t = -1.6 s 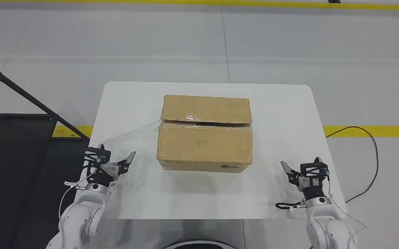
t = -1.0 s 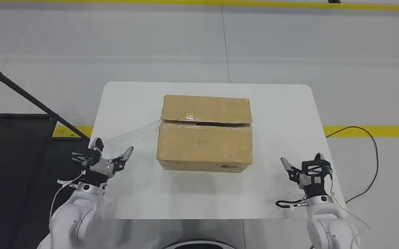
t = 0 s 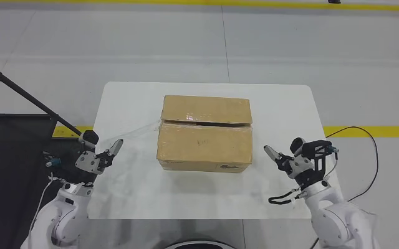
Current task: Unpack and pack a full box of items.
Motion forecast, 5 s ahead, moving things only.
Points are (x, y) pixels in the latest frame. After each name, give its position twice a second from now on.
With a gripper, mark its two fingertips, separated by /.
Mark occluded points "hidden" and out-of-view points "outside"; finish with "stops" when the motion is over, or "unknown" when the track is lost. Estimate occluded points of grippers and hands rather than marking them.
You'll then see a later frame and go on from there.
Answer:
robot's left gripper: (86, 131)/(122, 141) (96, 121)/(116, 133) (100, 121)/(116, 135) (104, 124)/(122, 139) (113, 125)/(131, 145) (129, 136)/(150, 165) (132, 139)/(153, 171) (138, 143)/(160, 176) stops
robot's right gripper: (263, 147)/(296, 140) (261, 139)/(271, 134) (257, 132)/(256, 131) (255, 129)/(250, 130) (272, 152)/(248, 144) (252, 193)/(241, 169) (244, 197)/(237, 174) (243, 192)/(235, 171) (248, 179)/(237, 165) (256, 131)/(239, 143) (249, 112)/(236, 132)

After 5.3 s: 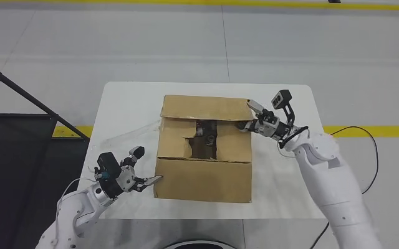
robot's left gripper: (139, 144)/(162, 178) (139, 144)/(162, 178) (139, 144)/(162, 178) (139, 144)/(162, 178) (138, 143)/(161, 176) (112, 131)/(142, 154) (128, 131)/(157, 156) (132, 131)/(161, 157) (126, 130)/(156, 154) (108, 128)/(140, 150) (84, 132)/(117, 149)
robot's right gripper: (249, 100)/(236, 121) (248, 72)/(238, 96) (244, 55)/(240, 78) (238, 61)/(242, 83) (237, 61)/(241, 83) (220, 75)/(218, 94) (212, 88)/(213, 107) (207, 97)/(208, 119) (193, 103)/(198, 124) (184, 94)/(185, 116) (153, 90)/(161, 107)

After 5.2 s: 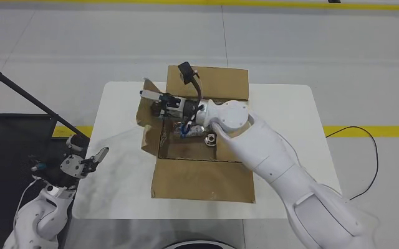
robot's left gripper: (75, 134)/(108, 150) (66, 136)/(98, 149) (64, 131)/(94, 146) (53, 102)/(91, 126) (119, 88)/(153, 130) (180, 103)/(207, 145) (197, 115)/(220, 154) (210, 123)/(233, 141) (214, 134)/(236, 147) (221, 136)/(238, 145) (220, 131)/(237, 140)
robot's right gripper: (142, 92)/(154, 107) (128, 103)/(146, 117) (125, 104)/(143, 116) (161, 100)/(164, 103) (241, 134)/(225, 118) (293, 137)/(267, 124) stops

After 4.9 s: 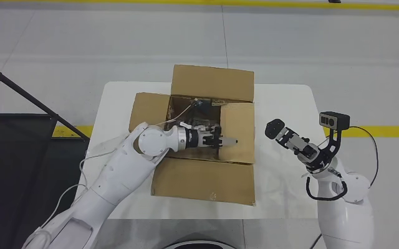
robot's left gripper: (220, 133)/(237, 141) (225, 124)/(243, 136) (238, 116)/(261, 133) (262, 118)/(286, 138) (274, 126)/(300, 147) (275, 132)/(302, 151) (271, 98)/(297, 122) (192, 90)/(209, 123) (145, 107)/(152, 140) stops
robot's right gripper: (292, 137)/(267, 124) (298, 137)/(271, 122) (323, 144)/(291, 124) (355, 151)/(316, 126) (388, 156)/(349, 131) (388, 156)/(349, 131) (375, 146)/(339, 121) (301, 124)/(292, 113) (279, 124)/(284, 121) (269, 127)/(278, 128) (258, 129)/(271, 132)

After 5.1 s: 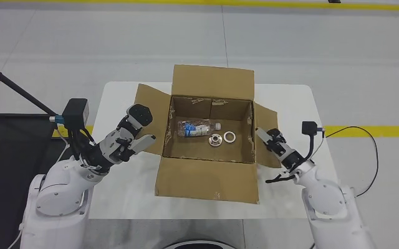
brown cardboard box: (210, 133) (204, 131) (197, 129) stops
clear plastic bottle with blue label: (199, 128) (194, 127) (188, 126) stops
round metal flange: (215, 140) (210, 139) (204, 138) hidden hidden hidden (204, 138) stops
silver metal ring: (229, 137) (224, 135) (219, 134) hidden hidden hidden (219, 134) stops
robot's left gripper: (145, 107)/(152, 140) (145, 107)/(152, 140) (145, 107)/(152, 140) (95, 94)/(97, 112) (76, 97)/(74, 109) stops
robot's right gripper: (255, 129)/(269, 132) (243, 131)/(257, 133) (234, 128)/(250, 128) (207, 128)/(233, 110) (183, 134)/(210, 112) (186, 132)/(216, 109) (198, 131)/(219, 115) (209, 133)/(220, 125) (214, 132)/(224, 125) (215, 134)/(224, 127) (209, 136)/(217, 130)

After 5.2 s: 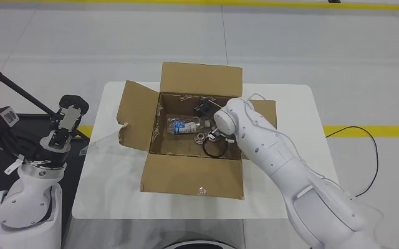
silver metal ring: (216, 134) (214, 133) (201, 128) (235, 114) (269, 101) (304, 104) (305, 126) (300, 136) (300, 137) (300, 138) hidden
robot's right gripper: (211, 136)/(219, 129) (215, 133)/(215, 133) (203, 125)/(203, 124) (213, 107)/(214, 106) (261, 97)/(261, 96) (307, 101)/(307, 101) (310, 125)/(310, 125) (303, 133)/(304, 133) (300, 133)/(311, 135) (290, 111)/(309, 112) (222, 115)/(241, 102)

